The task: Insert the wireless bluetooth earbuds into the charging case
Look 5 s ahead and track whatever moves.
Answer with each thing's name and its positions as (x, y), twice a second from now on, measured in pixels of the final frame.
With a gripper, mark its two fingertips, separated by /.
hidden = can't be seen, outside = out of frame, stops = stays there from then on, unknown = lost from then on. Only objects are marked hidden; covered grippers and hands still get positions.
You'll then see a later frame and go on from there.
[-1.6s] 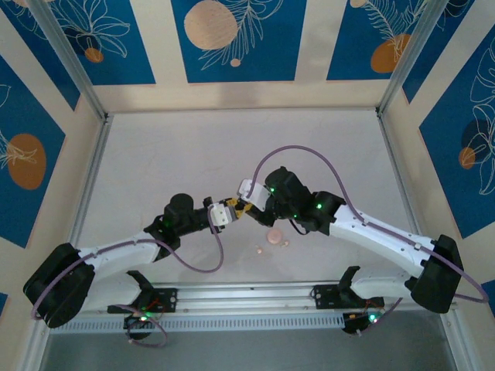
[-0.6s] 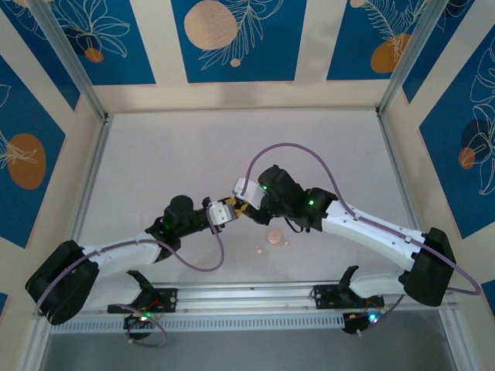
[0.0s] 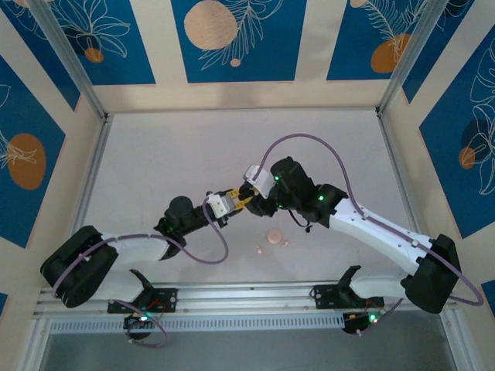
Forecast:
robot's right gripper: (247, 201)/(254, 190) (251, 195)/(261, 180) (262, 187)/(268, 180) (257, 189)/(259, 186) (255, 191)/(257, 190) (254, 193)/(255, 192) (253, 194)/(253, 194) (250, 197)/(251, 196) (248, 198)/(249, 198) (251, 196)/(252, 194) (256, 197)/(257, 195)

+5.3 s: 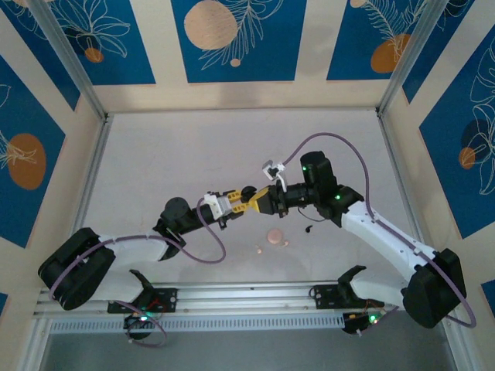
black charging case: (248, 194) (248, 196) (249, 202) (249, 211) (248, 215) (248, 214) stops
black earbud: (251, 196) hidden hidden (252, 213) (251, 217) (251, 217) (251, 215) stops
black earbud: (308, 229) (308, 229) (308, 229) (308, 229) (308, 229) (308, 229) (305, 225) (299, 219) stops
robot's left gripper: (247, 196)/(249, 202) (247, 197)/(249, 202) (248, 204)/(249, 209) (247, 213)/(247, 218) (246, 216)/(246, 222) (246, 215)/(247, 220) (245, 213)/(246, 219) stops
robot's right gripper: (250, 203)/(251, 202) (248, 199)/(248, 198) (266, 193)/(268, 189) (287, 208)/(294, 210) (302, 227)/(313, 232) (303, 231)/(314, 236) (298, 225)/(306, 229) (292, 205)/(301, 208) (287, 207)/(299, 210) (290, 218)/(302, 221) (291, 222)/(303, 225)

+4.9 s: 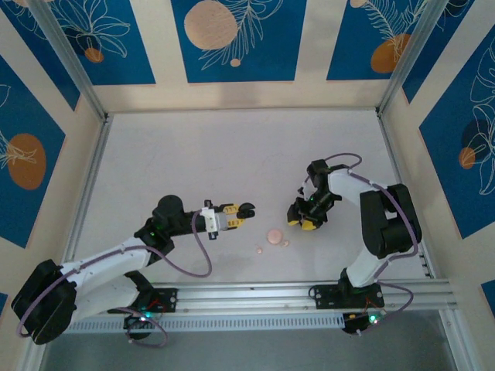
black charging case: (246, 211) (246, 211) (245, 211) (246, 211) (249, 208) (256, 203) (261, 197) (261, 194) stops
black earbud: (249, 213) (249, 213) (249, 214) (249, 214) (252, 210) (259, 205) (264, 199) (264, 196) hidden hidden hidden
robot's left gripper: (243, 212)/(244, 217) (243, 212)/(244, 217) (243, 213)/(244, 218) (243, 213)/(244, 218) (246, 209)/(248, 213) (255, 204)/(257, 208) (259, 199)/(261, 203) stops
robot's right gripper: (291, 224)/(302, 227) (293, 213)/(304, 213) (295, 223)/(302, 222) (297, 222)/(301, 221) (294, 211)/(298, 210) (282, 189)/(286, 189) (269, 192)/(271, 190) (267, 192)/(269, 190) (265, 193)/(268, 191) (264, 193)/(267, 191) (261, 198)/(268, 191)

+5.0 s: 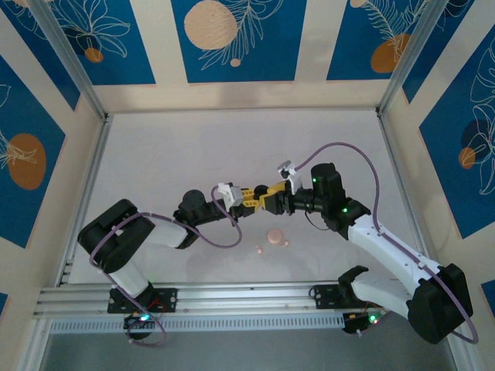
black charging case: (261, 192) (257, 191) (248, 191) (240, 192) (235, 192) (233, 192) (231, 192) (228, 193) (226, 194) (221, 194) (217, 193)
black earbud: hidden (259, 192) (252, 193) (244, 194) (239, 194) (237, 194) (235, 194) (232, 194) (230, 196) (225, 195) (221, 195)
black earbud: hidden (262, 250) (262, 250) (262, 250) hidden (258, 238) (258, 233) (258, 233) (258, 233) hidden hidden
robot's left gripper: (260, 196)/(261, 200) (258, 192)/(260, 197) (245, 194)/(247, 198) (237, 194)/(240, 198) (233, 194)/(236, 198) (230, 194)/(233, 199) (229, 195)/(231, 199) (225, 194)/(228, 199) (224, 196)/(228, 200) (222, 196)/(225, 200) (212, 194)/(216, 198)
robot's right gripper: (261, 198)/(268, 191) (268, 200)/(278, 193) (267, 234)/(276, 234) (266, 262)/(272, 263) (266, 256)/(270, 256) (262, 237)/(266, 237) (256, 222)/(263, 222) (252, 228)/(260, 227) (256, 238)/(263, 236) (258, 229)/(267, 224) (258, 234)/(263, 229)

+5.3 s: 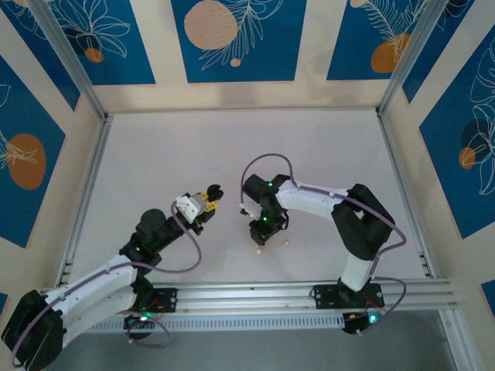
robot's right gripper: (260, 242)/(265, 237) (262, 245)/(267, 241) (283, 227)/(289, 226) (285, 213)/(294, 211) (276, 217)/(284, 216) (279, 218)/(289, 218) (290, 212)/(302, 212) (289, 213)/(300, 213) (290, 216)/(300, 217) (293, 226)/(303, 227) (293, 221)/(302, 221)

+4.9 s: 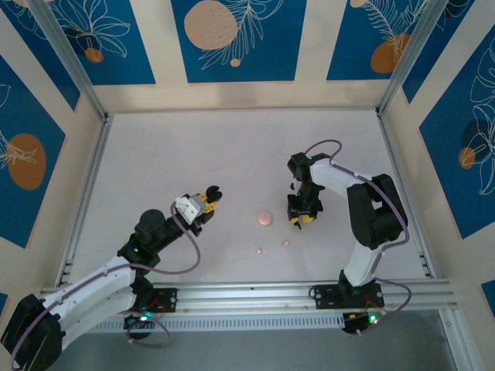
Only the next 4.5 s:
black charging case: (213, 195) (213, 195) (217, 197) (229, 198) (244, 195) (247, 193) (247, 191) stops
black earbud: (217, 196) (217, 197) (220, 198) (232, 200) (247, 198) (250, 196) hidden hidden hidden hidden
black earbud: (298, 225) (298, 225) (297, 221) (295, 213) hidden hidden hidden hidden hidden hidden
robot's left gripper: (211, 196)/(215, 201) (210, 196)/(214, 201) (212, 198)/(216, 202) (228, 202)/(231, 205) (243, 198)/(244, 202) (245, 195)/(247, 198) (245, 194)/(247, 197) stops
robot's right gripper: (295, 221)/(304, 221) (294, 224)/(300, 223) (294, 220)/(299, 220) (286, 201)/(290, 201) (268, 185)/(272, 184) (254, 186)/(257, 185) (250, 187)/(253, 186) (249, 190)/(252, 189) (247, 193)/(257, 188) (251, 188)/(262, 183)

